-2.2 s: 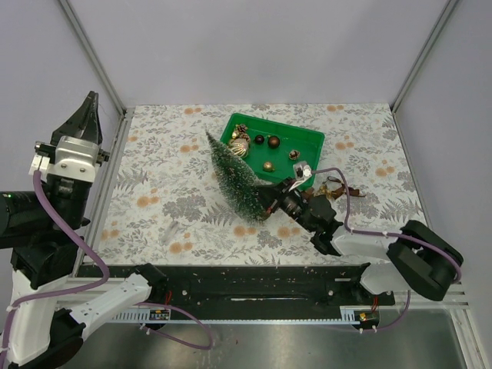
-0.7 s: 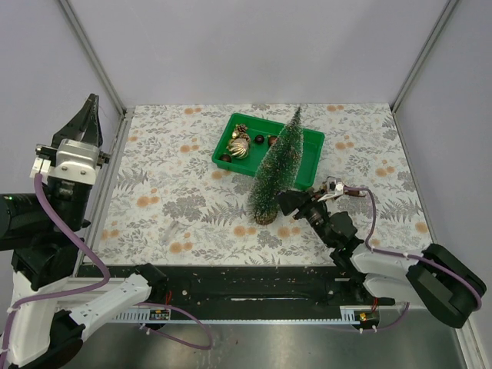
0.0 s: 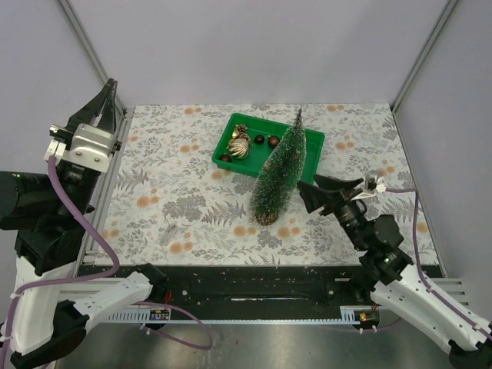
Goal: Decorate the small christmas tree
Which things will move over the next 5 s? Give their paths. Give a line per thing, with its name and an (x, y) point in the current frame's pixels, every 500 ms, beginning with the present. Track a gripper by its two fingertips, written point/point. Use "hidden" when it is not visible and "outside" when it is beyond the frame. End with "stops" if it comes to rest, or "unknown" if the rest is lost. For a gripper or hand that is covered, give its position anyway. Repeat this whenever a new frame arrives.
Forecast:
thin wire string lights with clear battery box: (150, 191) (173, 186) (181, 189) (183, 193) (185, 195) (185, 197) (184, 198) (182, 196) (179, 180) (184, 174) (191, 164)
robot's left gripper: (118, 77)/(119, 77) (171, 76)/(173, 77) (183, 104)/(183, 104) (182, 114)/(182, 114) (180, 122)/(180, 122) (181, 127)/(181, 127) (181, 129)/(181, 129) (175, 136)/(175, 136) (154, 129)/(188, 169) (167, 160)/(189, 194) (188, 179)/(196, 212)
robot's right gripper: (298, 181)/(313, 175) (290, 121)/(320, 104) (227, 142)/(240, 119) (193, 161)/(197, 136) (179, 174)/(183, 152) (169, 176)/(172, 154) (164, 171)/(167, 155) (163, 162)/(163, 162) (182, 105)/(182, 105) (205, 80)/(205, 80) (227, 43)/(227, 43)

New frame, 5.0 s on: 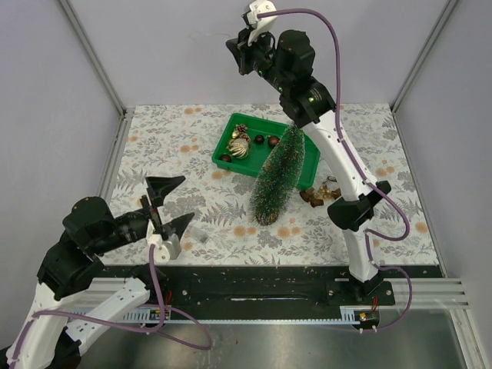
thin wire string lights with clear battery box: (192, 163) (196, 158) (200, 154) (209, 154) (214, 154) (215, 154) (216, 155) (217, 155) (218, 159) (214, 174) (216, 183)
robot's left gripper: (187, 178)/(196, 211) (193, 171)/(213, 199) (191, 150)/(214, 165) (219, 161)/(226, 177) (224, 161)/(228, 171) (232, 161)/(238, 179) (239, 156)/(244, 174) (244, 159)/(247, 171) (246, 162)/(246, 162) (238, 156)/(238, 156) (229, 143)/(229, 143)
robot's right gripper: (227, 43)/(227, 43) (234, 33)/(234, 33) (238, 37)/(238, 37) (240, 39)/(240, 39) (233, 48)/(233, 48) (233, 48)/(233, 48) (230, 50)/(230, 50) (215, 52)/(215, 52) (196, 68)/(196, 68) (197, 113)/(197, 113) (230, 150)/(230, 150)

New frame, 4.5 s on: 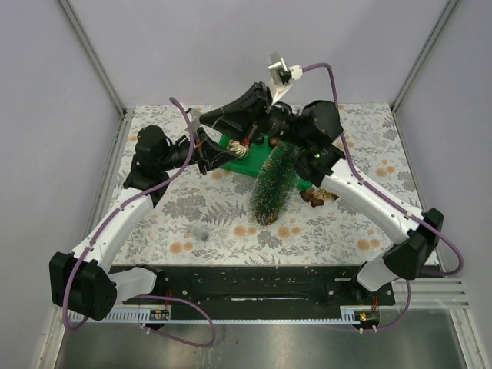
thin wire string lights with clear battery box: (214, 175) (216, 184) (219, 186) (224, 180) (229, 174) (228, 170) (228, 169) (228, 174) (230, 172) (231, 169) (233, 169)
robot's left gripper: (237, 155)/(237, 155) (228, 142)/(228, 142) (215, 129)/(215, 129) (208, 130)/(208, 130) (207, 129)/(207, 129) (216, 140)/(216, 140) (215, 138)/(215, 138) (212, 133)/(212, 133) (209, 128)/(209, 128) (205, 128)/(205, 128) (204, 127)/(204, 127)
robot's right gripper: (200, 118)/(200, 118) (232, 153)/(232, 153) (281, 140)/(281, 140) (360, 70)/(360, 70) (295, 128)/(295, 128) (281, 103)/(281, 103) (285, 113)/(285, 113) (276, 140)/(276, 140) (291, 126)/(291, 126) (304, 111)/(304, 111) (304, 126)/(304, 126)

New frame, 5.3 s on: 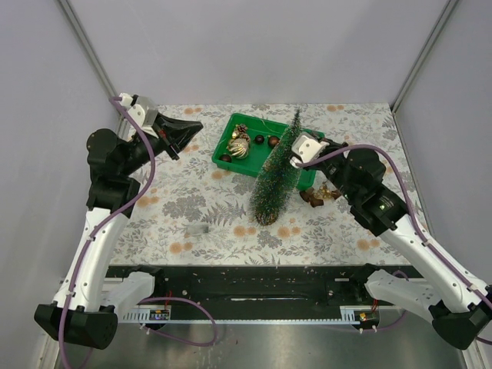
thin wire string lights with clear battery box: (234, 169) (235, 165) (241, 163) (250, 161) (262, 164) (274, 177) (281, 190) (284, 198) (280, 198) (276, 199) (270, 197)
robot's left gripper: (201, 123)/(201, 123) (197, 124)/(197, 124) (201, 126)/(201, 126) (223, 127)/(223, 127) (239, 127)/(255, 139) (249, 135)/(259, 164) (284, 171)/(286, 204) (301, 192)/(296, 227) (303, 203)/(297, 235) (303, 213)/(297, 237) (272, 220)/(272, 220)
robot's right gripper: (311, 132)/(311, 132) (320, 100)/(320, 100) (331, 83)/(331, 83) (341, 74)/(341, 74) (374, 103)/(374, 103) (420, 142)/(420, 142) (402, 171)/(402, 171) (363, 190)/(363, 190) (347, 185)/(347, 185) (342, 176)/(342, 176) (341, 158)/(341, 158)

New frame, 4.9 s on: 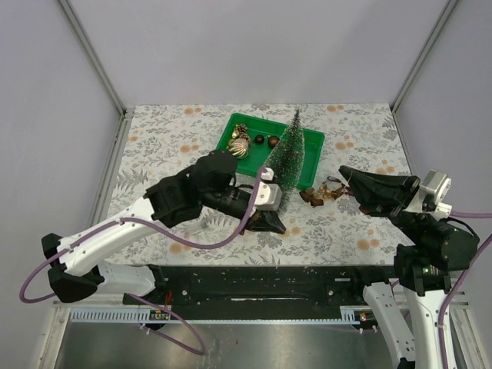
thin wire string lights with clear battery box: (274, 200) (260, 186) (248, 170) (242, 157) (246, 154) (255, 160) (264, 166) (269, 169) (272, 171) (275, 175) (275, 181)
robot's left gripper: (285, 230)/(285, 230) (240, 210)/(240, 210) (218, 176)/(218, 176) (206, 151)/(206, 151) (199, 122)/(200, 123) (201, 136)/(209, 140) (239, 154)/(249, 172) (257, 154)/(266, 175) (262, 153)/(264, 156) (250, 155)/(258, 168) (235, 146)/(249, 169)
robot's right gripper: (341, 165)/(341, 165) (328, 138)/(328, 138) (315, 116)/(315, 116) (301, 92)/(301, 92) (306, 71)/(306, 71) (354, 76)/(354, 76) (357, 100)/(357, 100) (362, 119)/(362, 119) (373, 124)/(373, 124) (400, 138)/(400, 138) (400, 156)/(400, 156)

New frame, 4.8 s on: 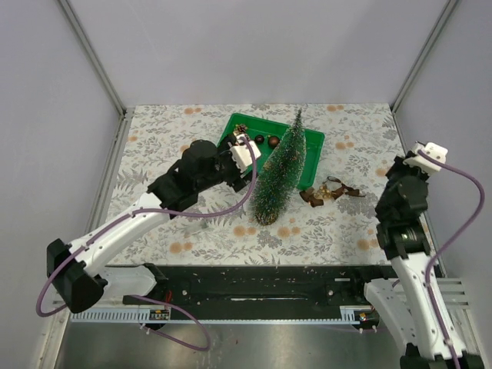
thin wire string lights with clear battery box: (277, 180) (271, 182) (265, 188) (261, 188) stops
robot's left gripper: (242, 150)/(255, 172) (236, 146)/(249, 171) (269, 178)/(272, 204) (292, 201)/(286, 229) (274, 197)/(271, 219) (258, 193)/(257, 218) (276, 191)/(274, 211) (268, 184)/(270, 202) (275, 188)/(275, 203) (277, 198)/(277, 199) (278, 187)/(278, 187)
robot's right gripper: (413, 153)/(413, 153) (344, 190)/(344, 190) (314, 211)/(314, 211) (282, 209)/(282, 209) (279, 204)/(279, 204) (276, 205)/(276, 205) (271, 204)/(271, 204) (272, 204)/(272, 204) (273, 205)/(273, 205) (276, 203)/(276, 203) (276, 211)/(276, 211)

